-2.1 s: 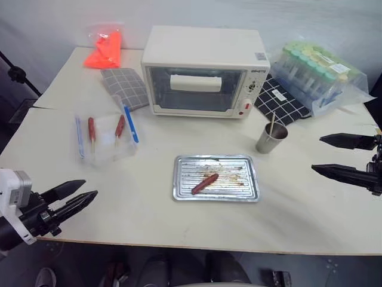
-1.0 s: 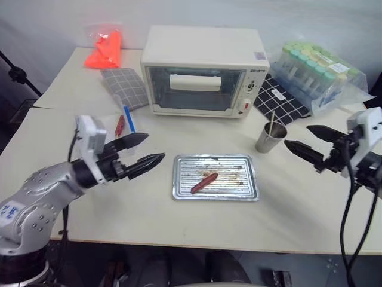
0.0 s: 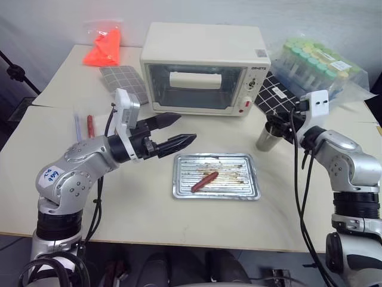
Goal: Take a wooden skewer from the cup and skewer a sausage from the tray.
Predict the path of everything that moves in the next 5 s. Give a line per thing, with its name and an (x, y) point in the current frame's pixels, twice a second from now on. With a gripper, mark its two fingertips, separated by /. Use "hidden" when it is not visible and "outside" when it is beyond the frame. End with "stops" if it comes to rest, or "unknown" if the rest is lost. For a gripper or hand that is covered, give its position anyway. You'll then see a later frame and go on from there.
wooden skewer: (271, 130) (271, 129) (290, 101) (296, 79) (241, 102) (238, 110) (235, 114) (235, 110) (235, 104) (234, 99) (226, 96)
red sausage: (205, 182) (205, 182) (205, 182) (205, 182) (203, 181) (196, 179) stops
left gripper: (181, 115)/(197, 136) (181, 113)/(197, 134) (185, 110)/(201, 130) (191, 105)/(207, 126) (206, 99)/(222, 122) (211, 106)/(227, 128) (211, 106)/(227, 126) (215, 106)/(229, 116) (218, 106)/(229, 113) (219, 105)/(226, 110) (211, 106)/(215, 109)
right gripper: (278, 113)/(266, 117) (273, 112)/(267, 114) (296, 80)/(290, 83) (307, 54)/(301, 57) (258, 78)/(253, 82) (254, 91)/(251, 96) (247, 99)/(246, 105) (248, 94)/(247, 100) (249, 90)/(247, 96) (250, 86)/(247, 94) (252, 87)/(247, 98)

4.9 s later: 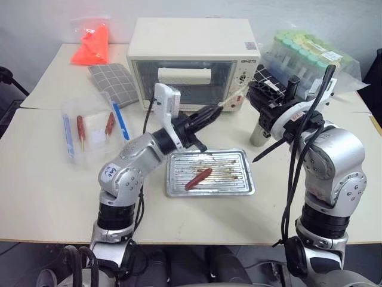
wooden skewer: (234, 94) (193, 104) (165, 128) (153, 147) (153, 146) (156, 145) (158, 146) (165, 148) (172, 149) (176, 149) (182, 148)
red sausage: (199, 179) (200, 179) (201, 179) (200, 179) (198, 179) (200, 176) (206, 168) (215, 157) (219, 152) (221, 149) (219, 147)
left gripper: (220, 105)/(223, 108) (177, 110)/(181, 113) (151, 129)/(153, 133) (138, 146)/(139, 150) (138, 144)/(138, 149) (140, 143)/(141, 148) (142, 144)/(143, 149) (149, 147)/(149, 151) (155, 147)/(156, 151) (160, 146)/(160, 151) (164, 145)/(165, 150)
right gripper: (250, 84)/(247, 93) (258, 101)/(246, 117) (232, 133)/(228, 154) (202, 157)/(208, 178) (195, 168)/(199, 186) (198, 170)/(200, 183) (206, 164)/(207, 173) (217, 153)/(216, 161) (221, 148)/(220, 156) (223, 145)/(222, 153) (221, 143)/(219, 151)

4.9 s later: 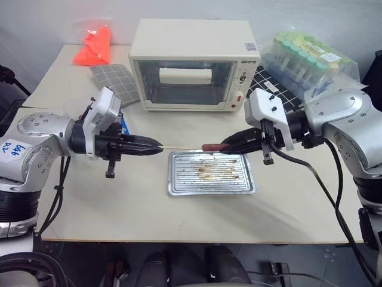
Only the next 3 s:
wooden skewer: (180, 148) (187, 146) (193, 143) (164, 139) (112, 131) (74, 121) (104, 134)
red sausage: (219, 147) (218, 145) (216, 143) (182, 135) (125, 121) (83, 105) (109, 121)
left gripper: (163, 145)/(164, 150) (169, 143)/(170, 148) (176, 141)/(176, 145) (149, 140)/(151, 143) (102, 139)/(105, 141) (70, 130)/(73, 132) (84, 126)/(97, 124)
right gripper: (221, 143)/(220, 151) (220, 141)/(218, 150) (219, 139)/(217, 148) (222, 124)/(219, 138) (226, 99)/(222, 123) (229, 78)/(224, 109) (230, 83)/(223, 112)

